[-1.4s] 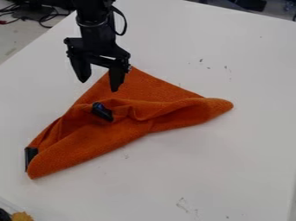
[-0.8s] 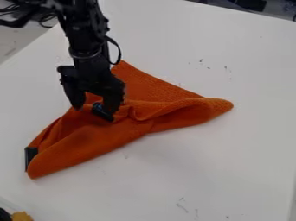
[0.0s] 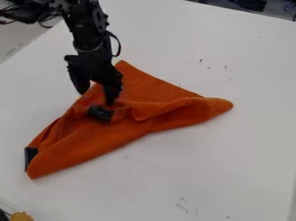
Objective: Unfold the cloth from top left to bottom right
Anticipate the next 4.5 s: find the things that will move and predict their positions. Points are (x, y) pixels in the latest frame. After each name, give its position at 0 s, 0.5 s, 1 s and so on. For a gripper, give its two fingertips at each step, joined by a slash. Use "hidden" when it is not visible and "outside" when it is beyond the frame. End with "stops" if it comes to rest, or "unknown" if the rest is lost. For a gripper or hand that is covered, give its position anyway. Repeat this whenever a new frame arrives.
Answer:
orange cloth: (121, 117) (121, 117) (121, 117) (122, 116) (122, 116) (123, 117) (125, 120) (129, 127) (130, 134) (131, 139)
black robot gripper: (82, 94)/(109, 104) (78, 100)/(106, 110) (74, 107)/(103, 116) (82, 108)/(105, 117) (88, 109)/(97, 113) (95, 106)/(104, 107) (104, 119)/(114, 119) (115, 158)/(127, 157) (108, 165)/(137, 162) (99, 165)/(144, 159)

